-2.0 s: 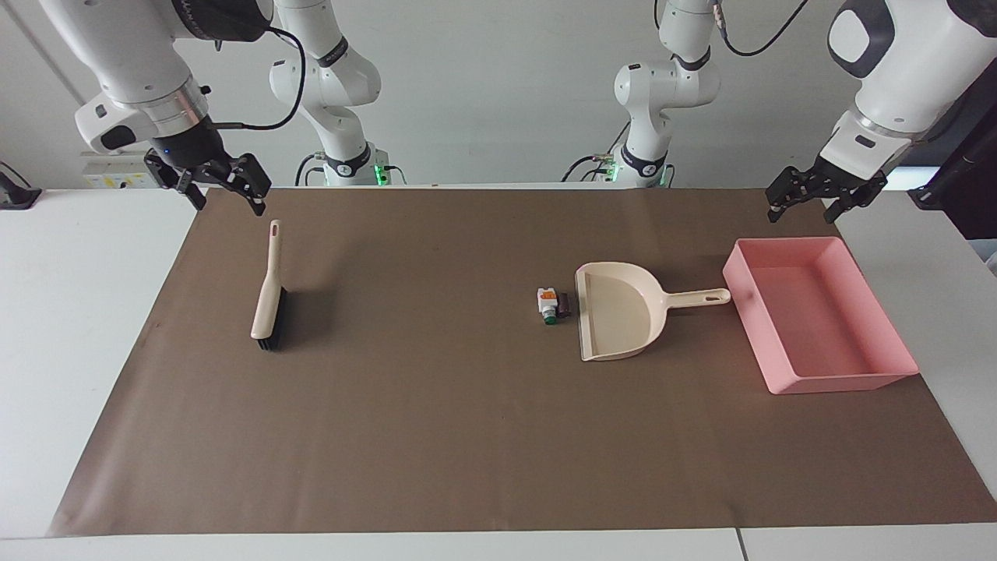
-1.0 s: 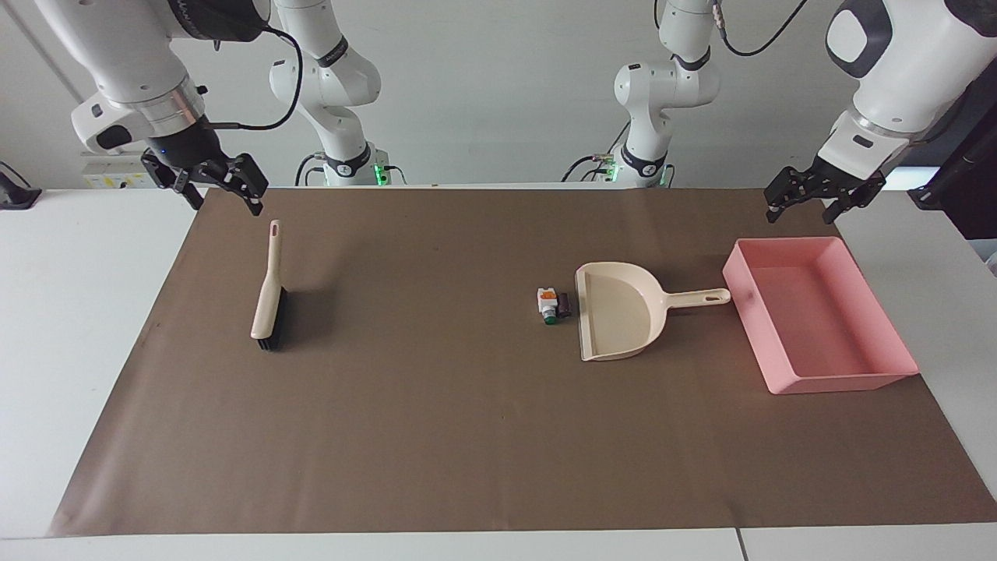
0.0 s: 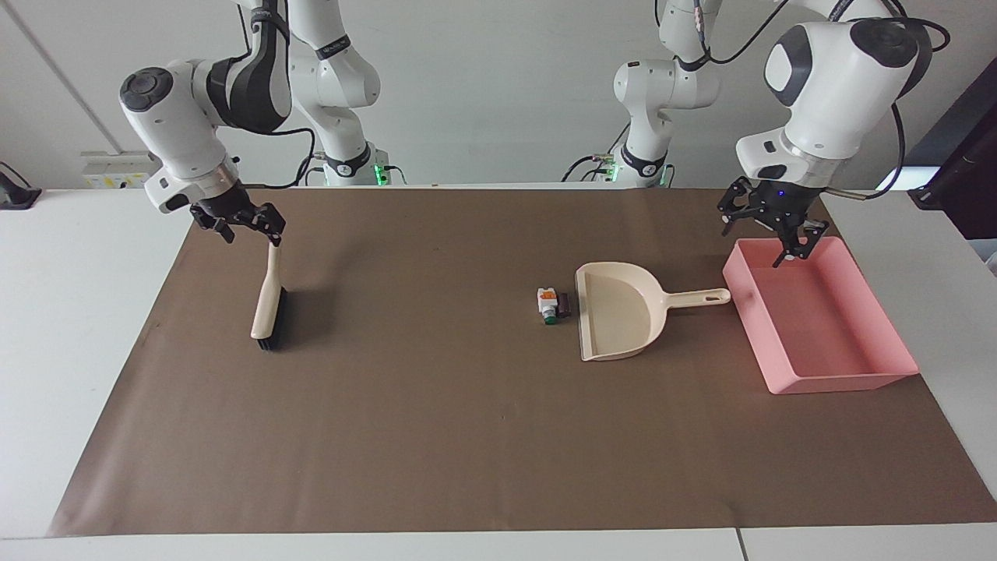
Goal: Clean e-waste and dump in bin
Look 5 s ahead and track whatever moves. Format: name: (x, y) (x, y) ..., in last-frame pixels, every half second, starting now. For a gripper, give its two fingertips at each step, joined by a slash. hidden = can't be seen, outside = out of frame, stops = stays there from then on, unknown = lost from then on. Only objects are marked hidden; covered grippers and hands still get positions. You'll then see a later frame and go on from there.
beige hand brush: (269, 293) (269, 293) (269, 293) (269, 293) (268, 293) (297, 283) (360, 281) (443, 290) (492, 279) (539, 283) (588, 274)
beige dustpan: (631, 309) (631, 309) (631, 309) (631, 309) (631, 309) (635, 312) (659, 306) (638, 307) (625, 304) stops
white and green push-button switch: (547, 305) (547, 305) (547, 305) (547, 305) (547, 305) (547, 305) (547, 305) (547, 305) (547, 305) (560, 305) (602, 298)
small black cylindrical component: (564, 304) (564, 304) (564, 304) (564, 304) (564, 304) (564, 304) (564, 304) (564, 304) (564, 304) (575, 303) (627, 304)
robot's left gripper: (732, 233)/(779, 261) (698, 249)/(720, 285) (681, 277)/(696, 311) (680, 285)/(692, 318) (680, 289)/(689, 315) (682, 297)/(687, 309) (718, 282)/(723, 296) (689, 291)/(692, 304) (674, 291)/(676, 303) stops
robot's right gripper: (232, 240)/(276, 244) (248, 258)/(287, 261) (253, 259)/(291, 262) (264, 262)/(288, 264) (274, 260)/(285, 261) (304, 244)/(315, 245) (361, 244)/(373, 244) (443, 255)/(455, 255) (480, 246)/(491, 244) (527, 257)/(537, 255) (583, 245)/(594, 243)

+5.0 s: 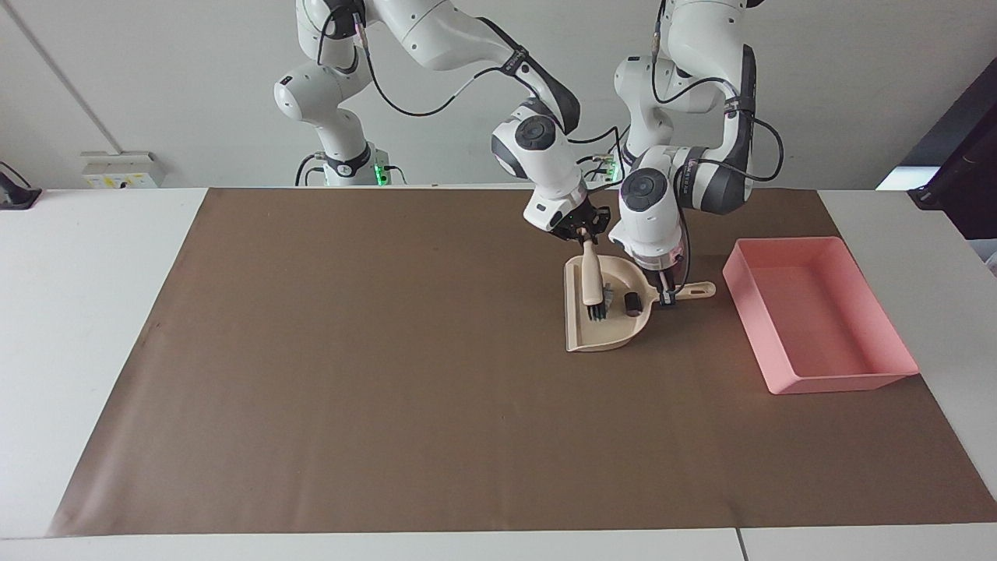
beige hand brush: (592, 273) (550, 258) (453, 263) (338, 291) (275, 302) (254, 298) stops
beige dustpan: (618, 301) (623, 299) (661, 295) (733, 291) (817, 290) (871, 293) (870, 292) (865, 278) (824, 275) (700, 287) (639, 299)
white and green push-button switch: (606, 298) (608, 297) (644, 294) (718, 289) (803, 287) (854, 288) (830, 295) hidden hidden hidden hidden
small black cylindrical component: (632, 304) (636, 303) (675, 299) (749, 293) (835, 290) (884, 289) (827, 295) (777, 303) (784, 307) (775, 304) (775, 303)
robot's left gripper: (668, 291)/(670, 303) (671, 295)/(673, 307) (700, 288)/(702, 301) (796, 273)/(804, 287) (886, 268)/(896, 281) (941, 260)/(953, 273) (932, 249)/(944, 262) (939, 221)/(952, 234) (895, 231)/(907, 244) (748, 263)/(753, 276) (690, 279)/(694, 291)
robot's right gripper: (585, 245)/(596, 242) (568, 225)/(579, 223) (460, 220)/(472, 221) (337, 254)/(349, 255) (276, 267)/(287, 267) (259, 266)/(270, 266) (257, 266)/(269, 265) (248, 265)/(276, 264) (201, 263)/(246, 262) (180, 242)/(232, 246) (167, 196)/(221, 206)

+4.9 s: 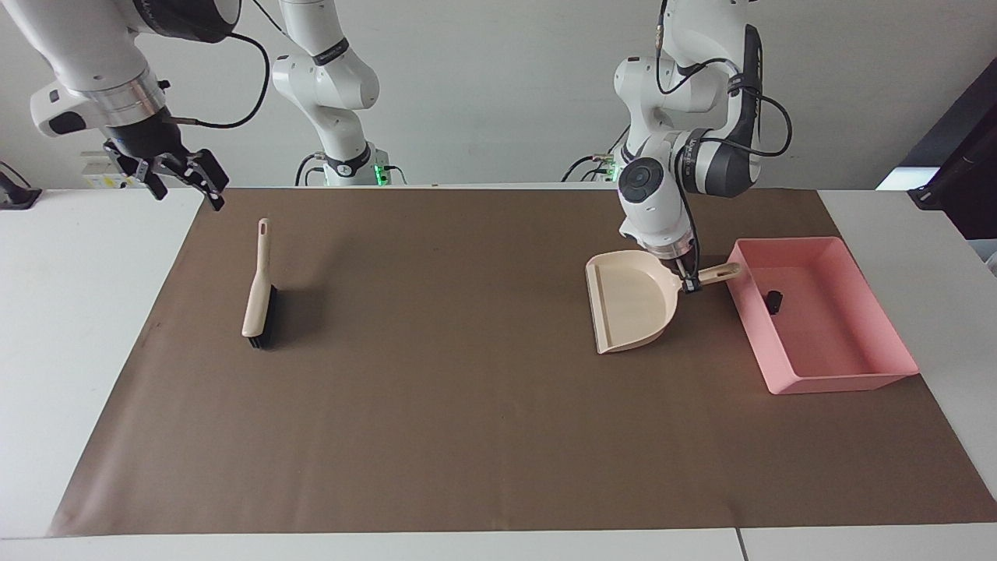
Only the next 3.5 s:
robot's left gripper: (694, 276)/(698, 289) (680, 288)/(683, 302) (686, 271)/(705, 303) (712, 264)/(756, 281) (756, 253)/(805, 257) (791, 213)/(844, 214) (776, 209)/(828, 210) (775, 210)/(826, 211)
robot's right gripper: (163, 197)/(217, 207) (185, 200)/(239, 209) (186, 199)/(240, 207) (195, 196)/(250, 203) stops

